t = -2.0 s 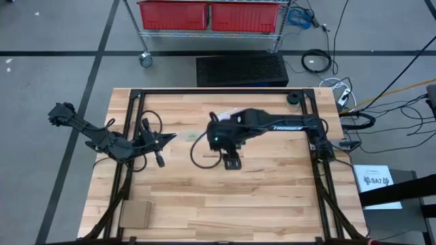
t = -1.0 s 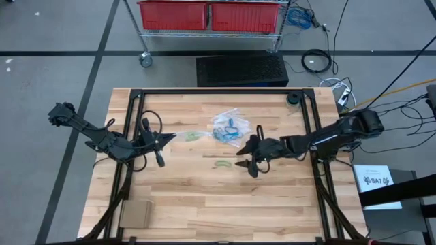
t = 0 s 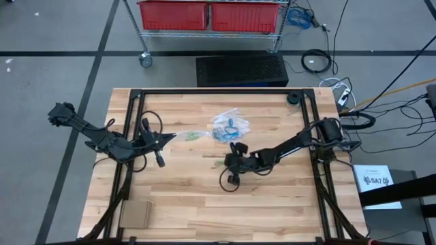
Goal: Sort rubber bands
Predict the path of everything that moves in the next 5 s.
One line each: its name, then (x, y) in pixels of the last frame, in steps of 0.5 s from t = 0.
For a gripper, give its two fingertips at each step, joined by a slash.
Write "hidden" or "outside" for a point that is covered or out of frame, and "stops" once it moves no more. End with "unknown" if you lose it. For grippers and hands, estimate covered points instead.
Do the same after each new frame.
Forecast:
green rubber band: (223, 163) hidden hidden hidden (191, 142) (193, 135) (194, 133) (195, 135) (194, 136) (192, 140) (195, 137)
robot's right gripper: (226, 164)/(227, 162) (226, 160)/(226, 160) (213, 146)/(213, 146) (202, 129)/(202, 129) (194, 135)/(194, 135) (196, 128)/(196, 128) (199, 127)/(199, 127) (201, 126)/(201, 126) (201, 124)/(201, 124) (198, 134)/(198, 134) (197, 133)/(197, 133)

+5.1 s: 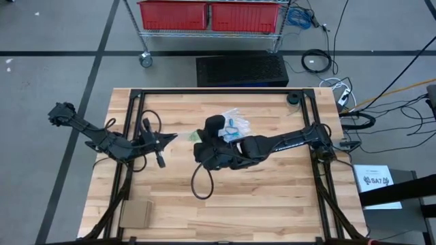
green rubber band: (196, 136) (198, 128) (197, 128) (196, 129) (195, 129) (195, 134) (193, 137) (194, 136) (197, 138) (193, 160) (200, 163)
clear bag of green bands: (194, 136) (198, 131) (198, 132) (197, 132) (197, 132) (197, 134) (197, 137) (197, 136) (198, 138) (193, 161) (203, 170)
robot's left gripper: (177, 136)/(177, 136) (182, 132)/(182, 132) (182, 132)/(182, 132) (182, 132)/(182, 132) (182, 132)/(182, 132) (183, 133)/(183, 133) (183, 134)/(183, 134) (183, 134)/(183, 134) (184, 137)/(184, 137) (190, 156)/(190, 156) (199, 188)/(199, 190)
robot's right gripper: (198, 131)/(198, 131) (203, 123)/(203, 123) (204, 121)/(204, 121) (202, 130)/(202, 130) (201, 130)/(201, 130) (200, 130)/(200, 130) (195, 137)/(195, 136) (194, 143)/(194, 133) (218, 156)/(218, 155) (226, 183)/(226, 183) (229, 192)/(229, 192)

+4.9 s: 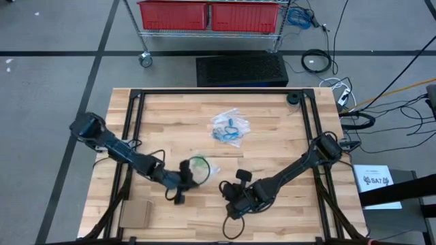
green rubber band: (200, 162) (202, 166) (202, 167) (199, 168) (197, 169) (196, 170) (196, 172) (196, 174) (199, 176) (206, 171) (211, 162)
clear bag of green bands: (202, 168) (205, 178) (206, 180) (205, 179) (204, 178) (203, 178) (204, 177) (204, 177) (209, 176) (215, 170) (217, 163)
robot's left gripper: (198, 183)/(198, 183) (205, 194)/(204, 200) (199, 173)/(199, 177) (198, 166)/(198, 166) (189, 161)/(189, 161) (187, 170)/(187, 170) (195, 177)/(195, 177) (191, 155)/(191, 155) (197, 157)/(197, 160) (202, 151)/(202, 155) (206, 152)/(206, 157)
robot's right gripper: (228, 190)/(228, 190) (226, 190)/(226, 190) (225, 175)/(225, 175) (222, 149)/(222, 149) (221, 197)/(221, 197) (230, 179)/(230, 179) (243, 157)/(243, 157) (222, 162)/(223, 160) (211, 163)/(214, 158) (214, 157)/(214, 157) (221, 156)/(221, 156)

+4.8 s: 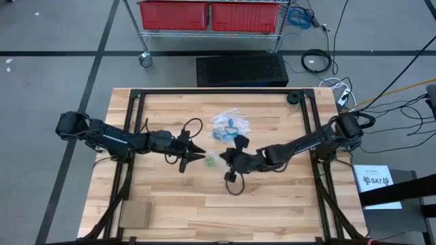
green rubber band: (211, 161) (211, 162) (211, 163) (211, 163) (211, 164) (208, 165) (209, 164) (206, 161) (204, 158) stops
clear bag of green bands: (217, 163) (218, 163) (218, 164) (218, 164) (218, 166) (216, 168) (217, 166) (212, 164) (209, 161) stops
robot's right gripper: (219, 154)/(219, 154) (220, 156)/(220, 156) (219, 157)/(219, 157) (219, 158)/(219, 158) (216, 162)/(217, 159) (211, 159)/(212, 155) (210, 154)/(210, 154) (212, 157)/(212, 157) (221, 164)/(221, 163) (229, 169)/(229, 168) (234, 170)/(234, 170)

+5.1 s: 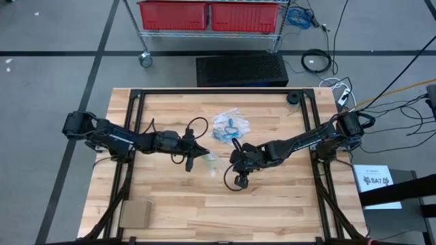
green rubber band: (207, 157) (206, 159) (206, 161) (211, 164) (216, 166) (220, 168) stops
clear bag of green bands: (210, 162) (209, 161) (210, 161) (217, 164) (223, 166) (228, 168) stops
clear bag of blue bands: (230, 125) (230, 125) (230, 125) (230, 125) (230, 125) (230, 125) (230, 125) hidden (270, 152) stops
clear bag of grey-blue bands: (230, 131) (230, 131) (230, 131) (230, 131) (230, 131) (230, 131) (230, 131) (230, 131) (230, 131) (222, 135) (208, 143)
robot's left gripper: (210, 152)/(210, 152) (208, 152)/(209, 153) (208, 144)/(210, 151) (210, 136)/(212, 144) (206, 137)/(208, 144) (205, 133)/(207, 141) (202, 135)/(204, 143) (201, 131)/(204, 138) (219, 132)/(220, 134) (214, 135)/(214, 135) (198, 146)/(198, 146)
robot's right gripper: (234, 170)/(234, 170) (240, 164)/(240, 163) (229, 165)/(231, 159) (220, 168)/(220, 167) (241, 170)/(241, 170) (235, 148)/(236, 144) (235, 137)/(235, 134) (248, 129)/(248, 129) (270, 148)/(270, 148) (271, 166)/(271, 166) (272, 165)/(272, 165)

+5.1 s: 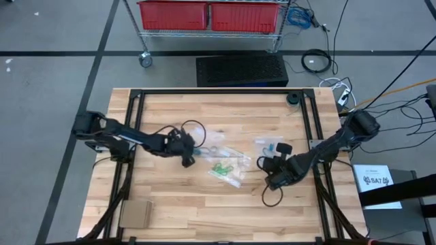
green rubber band: (221, 169) (221, 169) (221, 169) (221, 168) (221, 168) (219, 159) (215, 157) stops
clear bag of green bands: (230, 168) (230, 168) (230, 168) (229, 166) (228, 164) (226, 154) (223, 152) stops
clear bag of blue bands: (270, 151) (267, 146) (264, 141) (264, 140) (264, 140) (264, 136) (264, 135) (264, 135) (266, 135) (264, 153) (262, 156)
clear bag of grey-blue bands: (206, 144) (205, 143) (204, 142) (201, 143) (198, 144) (195, 145) (191, 146) (188, 148) stops
robot's left gripper: (193, 146)/(193, 146) (202, 142)/(202, 142) (200, 136)/(200, 136) (191, 133)/(191, 133) (190, 139)/(190, 139) (188, 143)/(188, 143) (194, 147)/(194, 147) (191, 151)/(191, 151) (192, 153)/(192, 153) (200, 158)/(200, 158) (206, 157)/(206, 157)
robot's right gripper: (272, 163)/(272, 163) (264, 153)/(265, 152) (255, 159)/(258, 153) (255, 159)/(258, 153) (240, 168)/(241, 165) (239, 150)/(239, 150) (233, 150)/(233, 150) (239, 147)/(239, 147) (257, 146)/(257, 146) (262, 165)/(262, 165) (248, 161)/(248, 161)

